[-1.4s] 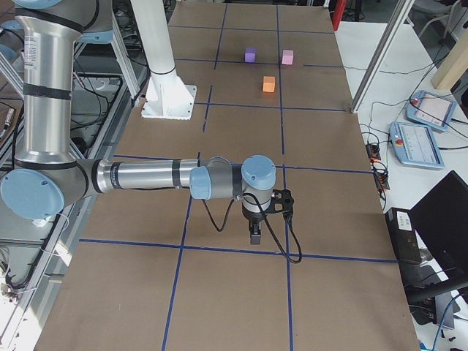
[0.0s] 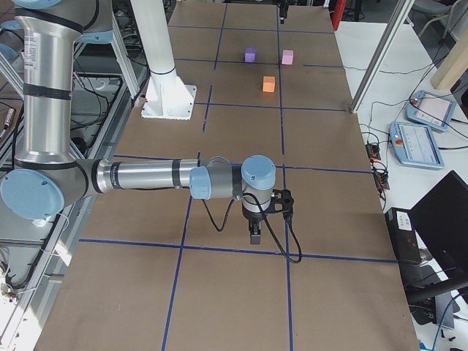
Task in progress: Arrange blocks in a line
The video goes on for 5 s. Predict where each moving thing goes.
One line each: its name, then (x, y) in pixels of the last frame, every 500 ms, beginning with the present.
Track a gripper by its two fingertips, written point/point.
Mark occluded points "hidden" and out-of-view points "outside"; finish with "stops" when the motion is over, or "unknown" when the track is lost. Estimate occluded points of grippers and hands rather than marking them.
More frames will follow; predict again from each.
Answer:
orange block: (269, 84) (269, 84) (269, 84) (269, 84) (268, 69) (268, 58) stops
right gripper: (282, 24)/(282, 20) (277, 57)/(277, 52) (273, 82)/(272, 75) (269, 89)/(268, 83) (267, 75)/(268, 69) (266, 62)/(268, 56) (268, 59)/(269, 54) (275, 43)/(276, 38) (281, 29)/(282, 24) outside outside

